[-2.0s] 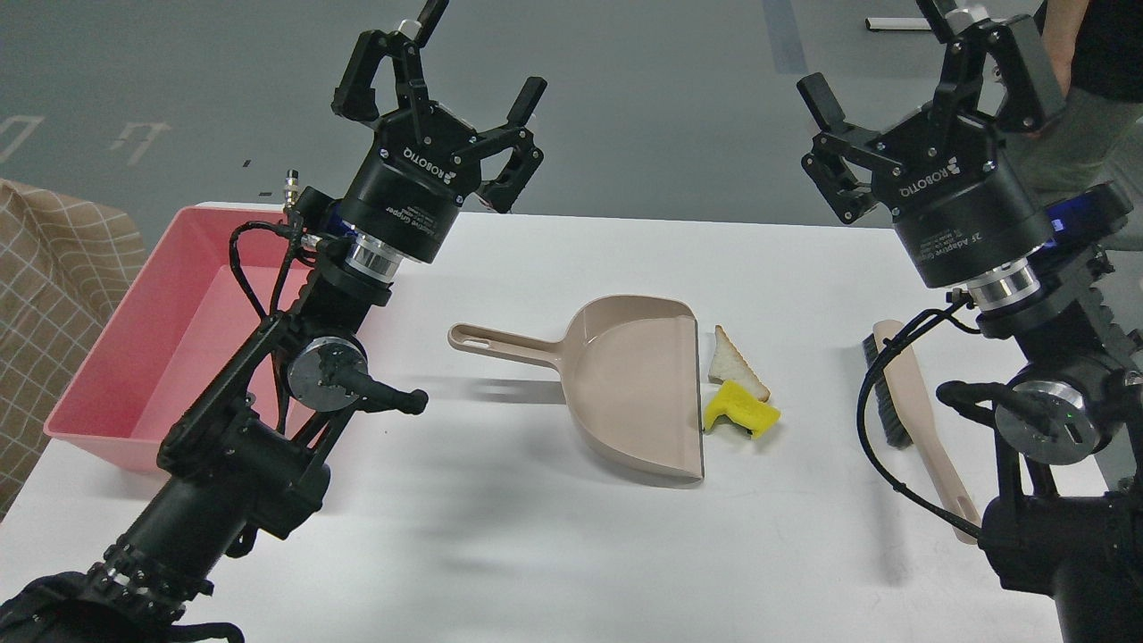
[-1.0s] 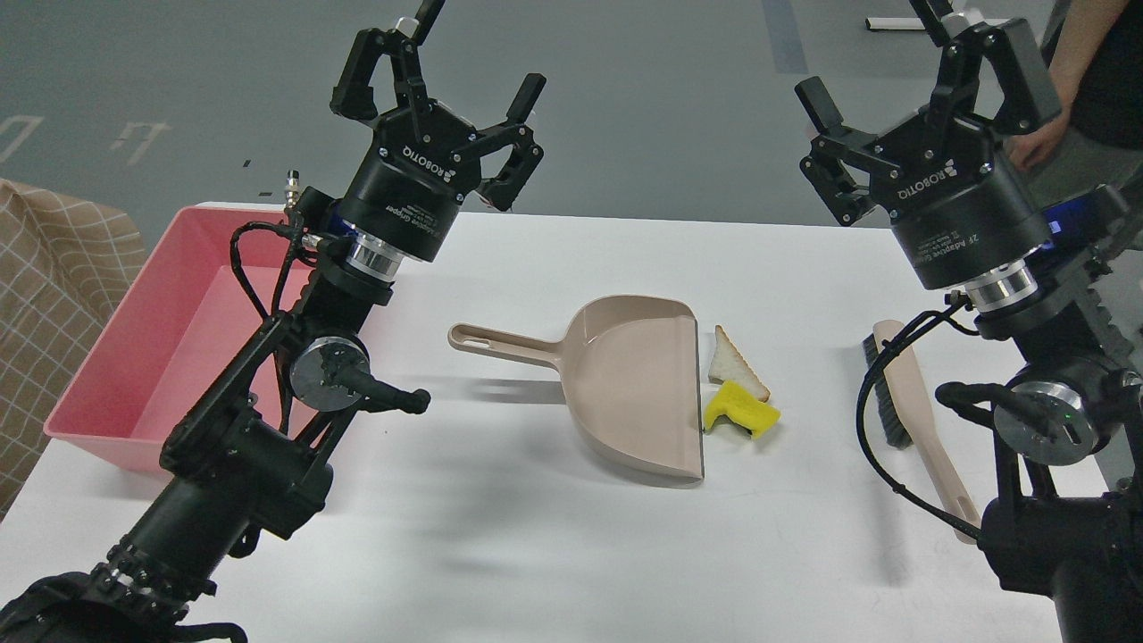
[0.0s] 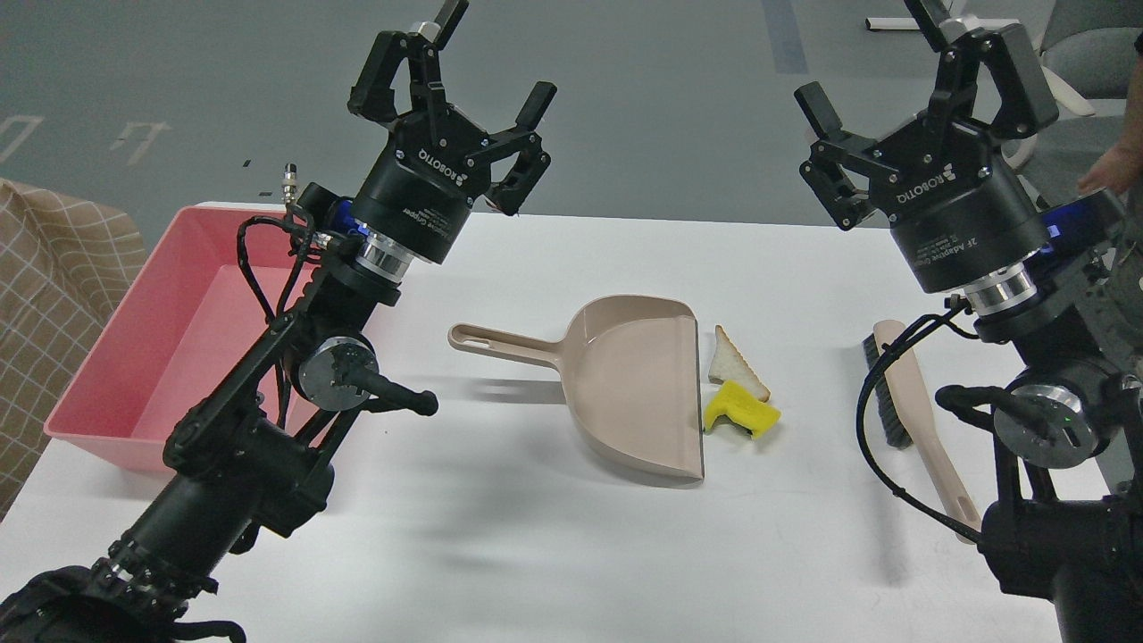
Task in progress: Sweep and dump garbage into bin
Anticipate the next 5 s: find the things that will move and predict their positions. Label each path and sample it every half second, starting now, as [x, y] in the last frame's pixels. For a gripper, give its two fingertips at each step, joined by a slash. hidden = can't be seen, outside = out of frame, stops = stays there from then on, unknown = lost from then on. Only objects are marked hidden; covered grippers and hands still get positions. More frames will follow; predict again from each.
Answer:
robot's left gripper: outside/[541, 76] [481, 22]/[535, 96] [479, 87]/[501, 153] [463, 214]/[467, 264] [455, 287]/[453, 332] [497, 314]/[492, 359] [491, 334]/[481, 375] [514, 328]/[500, 367] [536, 323]/[517, 362] [527, 315]/[506, 353] [524, 313]/[502, 350]

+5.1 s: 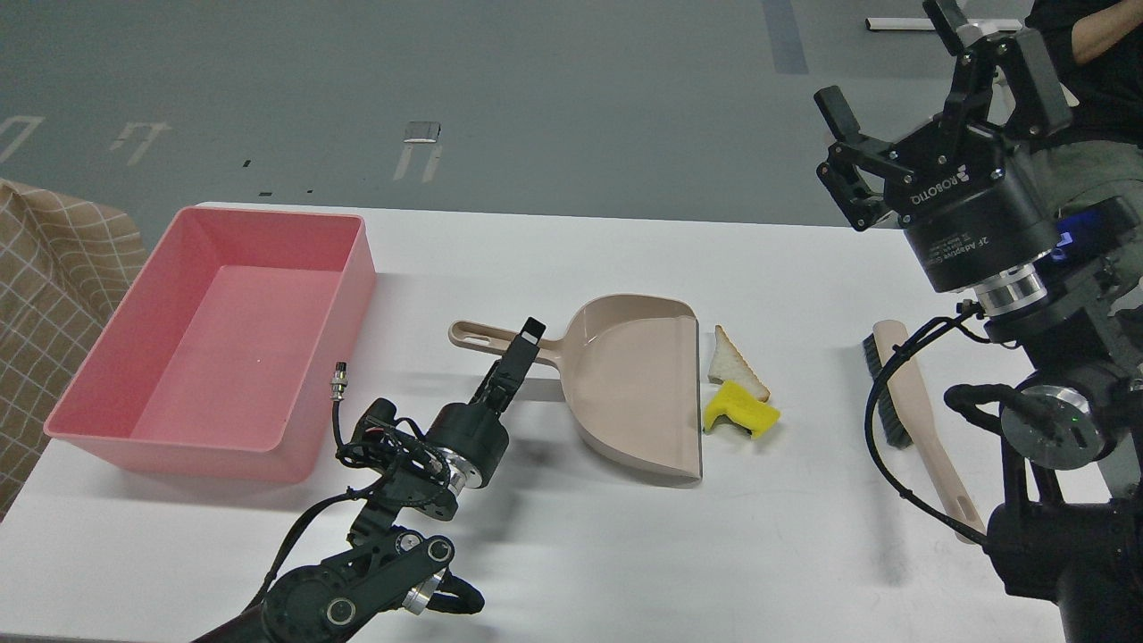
robot's left gripper: [533, 317]/[508, 353] [534, 311]/[513, 340] [532, 308]/[517, 329] [539, 329]/[528, 341] [535, 330]/[528, 338] [535, 329]/[528, 337] stops
robot's right gripper: [940, 0]/[834, 85] [943, 2]/[836, 86] [944, 0]/[837, 85] [944, 2]/[837, 86] [945, 1]/[838, 86] [917, 30]/[840, 111] [1090, 29]/[1018, 106] [1000, 220]/[1007, 262] [942, 364]/[1002, 373] [900, 425]/[965, 417] [899, 421]/[964, 413]

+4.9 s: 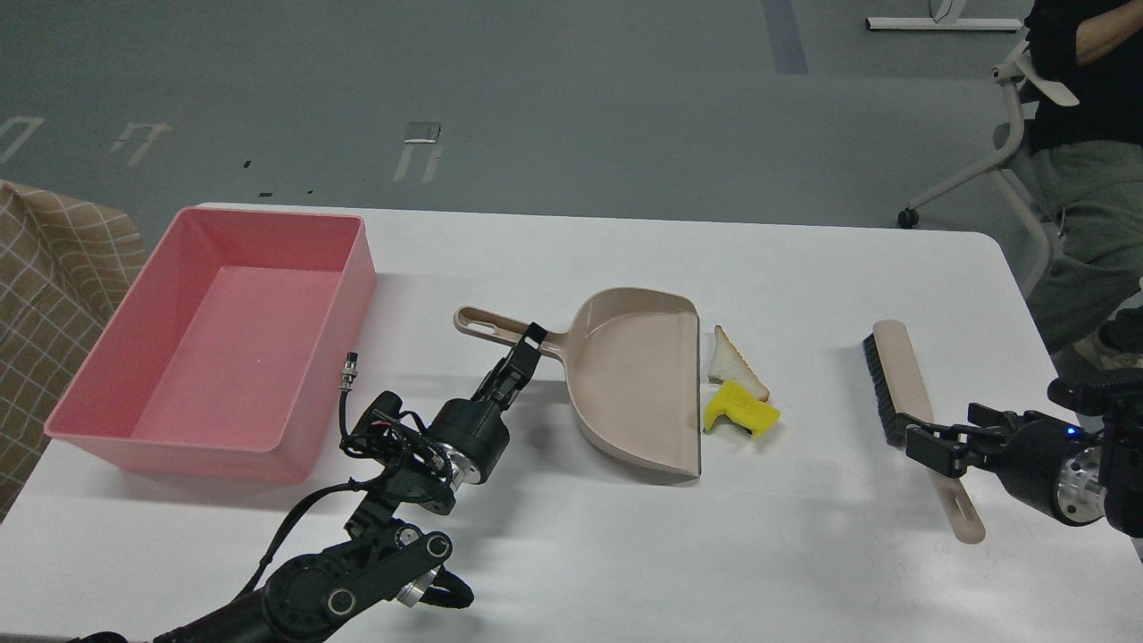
beige hand brush: [913, 414] [913, 415] [914, 416] [914, 416] [902, 416] [882, 412] [853, 406] [806, 414] [747, 395] [685, 363] [787, 336]
triangular bread slice: [734, 366] [734, 366] [734, 366] [734, 366] [734, 366] [734, 366] [736, 366] [731, 363] [680, 347] [619, 364] [620, 363]
yellow sponge piece: [741, 409] [741, 409] [741, 409] [741, 409] [741, 409] [743, 411] [746, 412] [736, 411] [688, 411] [642, 416] [652, 416]
robot's right gripper: [898, 419]/[963, 411] [898, 448]/[962, 443] [897, 444]/[940, 441] [906, 442]/[925, 440] [904, 443]/[918, 442] [880, 436]/[892, 436] [856, 428]/[867, 428] [802, 444]/[813, 445] [740, 419]/[752, 420] [679, 393]/[692, 394] [785, 364]/[797, 367]

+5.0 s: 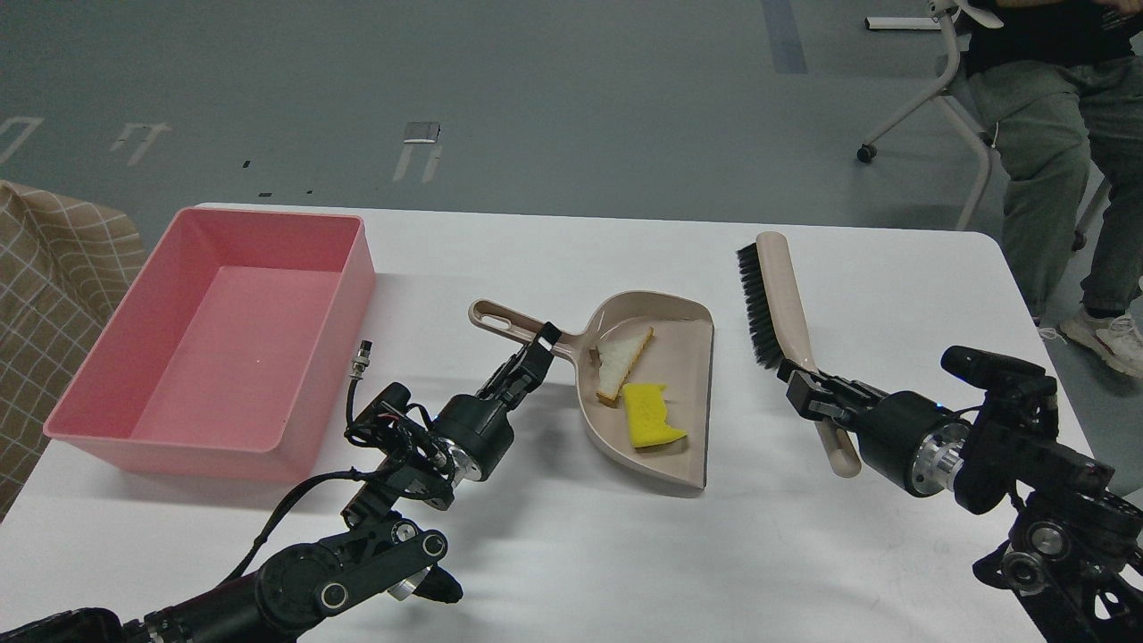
beige dustpan: [636, 375] [629, 370] [639, 363] [624, 327] [608, 291] [579, 257] [550, 249] [520, 241] [489, 226] [460, 213] [398, 202]
beige hand brush: [789, 336] [807, 375] [809, 379] [808, 384] [808, 389] [814, 384] [822, 374] [829, 364] [843, 367] [848, 371] [849, 373]
triangular bread slice: [620, 363] [614, 357] [625, 347] [610, 313] [595, 280] [569, 250] [539, 242] [510, 233] [480, 222] [452, 206] [397, 197]
yellow sponge piece: [652, 416] [645, 411] [654, 404] [642, 369] [630, 335] [606, 304] [576, 298] [547, 292] [516, 280] [485, 265] [423, 255]
robot's left gripper: [548, 323]/[544, 326] [539, 318]/[538, 319] [550, 303]/[549, 303] [545, 288]/[545, 288] [524, 252]/[524, 252] [488, 213]/[488, 213] [461, 204]/[461, 204] [423, 189]/[423, 189] [381, 172]/[381, 172] [359, 167]/[359, 167] [286, 136]/[287, 136]
robot's right gripper: [787, 365]/[799, 367] [804, 401]/[816, 404] [804, 405]/[816, 408] [803, 416]/[815, 419] [802, 419]/[814, 422] [808, 413]/[820, 416] [822, 393]/[834, 396] [826, 388]/[838, 391] [841, 394]/[854, 397] stops

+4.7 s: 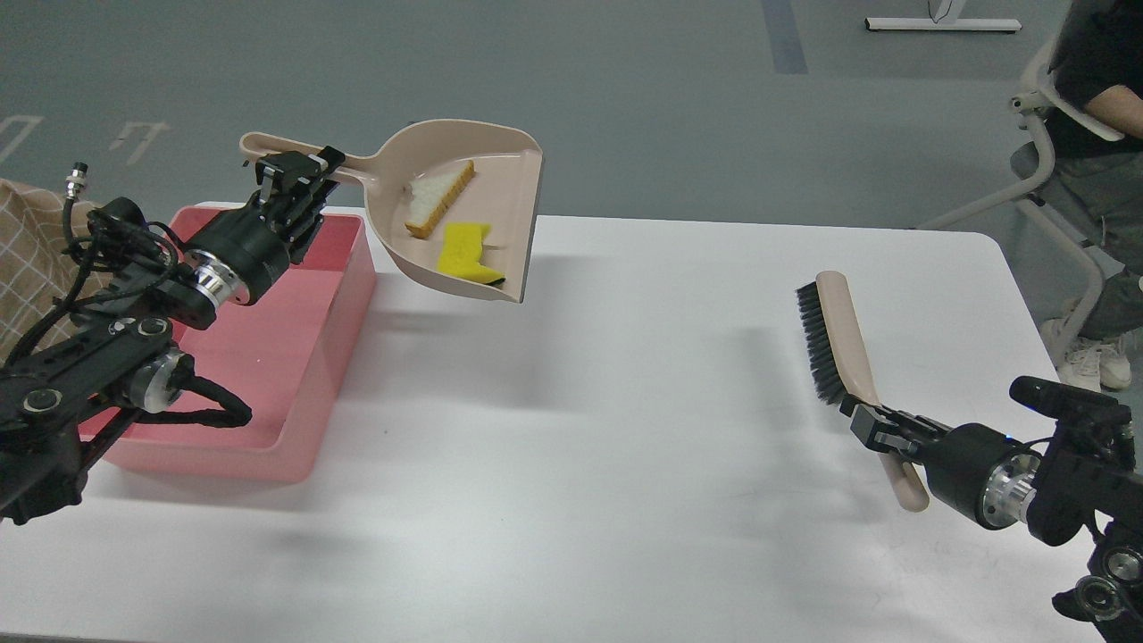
beige dustpan: [441, 202] [367, 202] [293, 204] [219, 219] [153, 215] [126, 226] [127, 222] [113, 213] [92, 202] [87, 183] [91, 166]
triangular bread slice: [438, 197] [368, 197] [297, 200] [225, 216] [156, 213] [126, 223] [127, 216] [111, 205] [92, 195] [168, 235] [301, 318]
yellow sponge piece: [466, 254] [391, 256] [317, 260] [249, 268] [188, 263] [161, 277] [168, 281] [214, 309] [267, 344] [283, 346] [267, 358]
robot's left gripper: [328, 152]/[328, 152] [248, 135]/[248, 136] [175, 151]/[175, 152] [88, 177]/[88, 179] outside outside outside outside outside outside outside

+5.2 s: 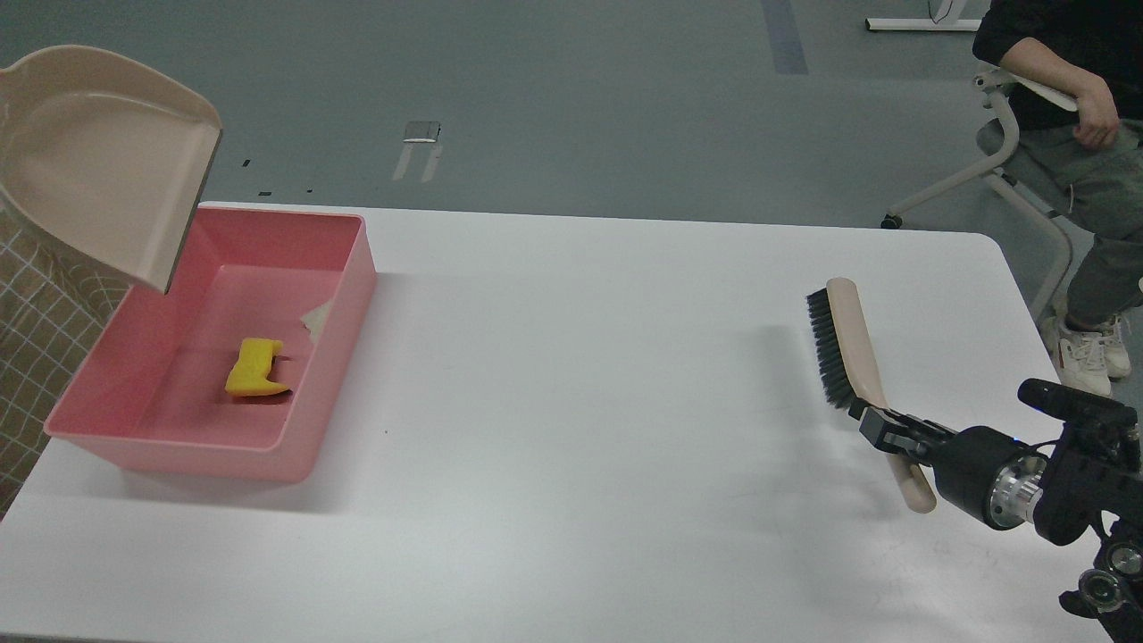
beige dustpan: [93, 152] [182, 110] [346, 150] [505, 201] [583, 249] [599, 286] [615, 322] [633, 337] [646, 345] [646, 354] [646, 363]
beige hand brush: [857, 379] [856, 372] [855, 366] [855, 358] [856, 350] [857, 347] [859, 344] [858, 354] [859, 362] [864, 383] [869, 403]
robot's left gripper: outside [27, 16]/[27, 16] [244, 36]/[244, 36] [396, 99]/[396, 99] [503, 175]/[503, 175] [523, 228]/[523, 228] [530, 262]/[529, 263] [548, 272]/[547, 272] [559, 279]/[557, 282] [559, 278]/[553, 289] [561, 282]/[546, 313]
robot's right gripper: [855, 403]/[867, 407] [854, 398]/[866, 401] [853, 396]/[865, 399] [853, 385]/[865, 388] [853, 376]/[865, 379] [858, 364]/[870, 367] [858, 367]/[870, 369] [855, 377]/[867, 380] [857, 388]/[869, 391] [861, 422]/[875, 426] [854, 422]/[892, 433]

